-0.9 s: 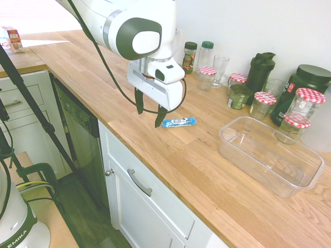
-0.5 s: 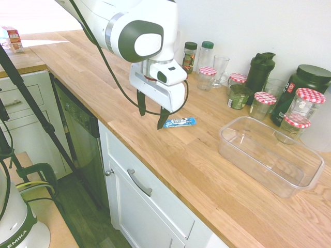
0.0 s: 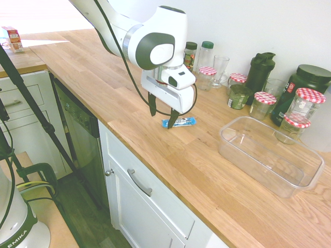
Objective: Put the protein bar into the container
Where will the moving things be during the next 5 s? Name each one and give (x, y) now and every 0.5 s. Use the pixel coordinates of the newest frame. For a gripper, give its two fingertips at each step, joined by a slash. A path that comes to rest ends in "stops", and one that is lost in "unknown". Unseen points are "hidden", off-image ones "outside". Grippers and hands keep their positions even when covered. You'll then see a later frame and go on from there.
blue wrapped protein bar: (179, 122) (179, 122) (179, 122) (179, 122) (179, 122) (181, 122) (195, 109) (219, 103) (242, 114) (254, 132) (258, 143)
gripper: (170, 126)/(155, 114) (179, 124)/(164, 113) (185, 127)/(171, 116) (188, 129)/(174, 118) (185, 126)/(176, 119) (185, 124)/(180, 121) (193, 107)/(191, 105) (221, 101)/(219, 99) (249, 117)/(246, 114) (257, 134)/(255, 132) (259, 144)/(256, 141)

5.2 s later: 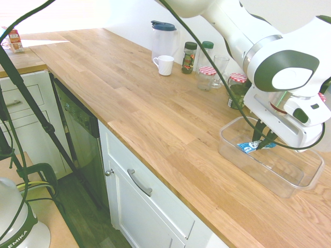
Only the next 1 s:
blue wrapped protein bar: (257, 146) (254, 149) (252, 153)
gripper: (258, 146)/(256, 144) (256, 150)/(253, 147) (254, 153)/(249, 149)

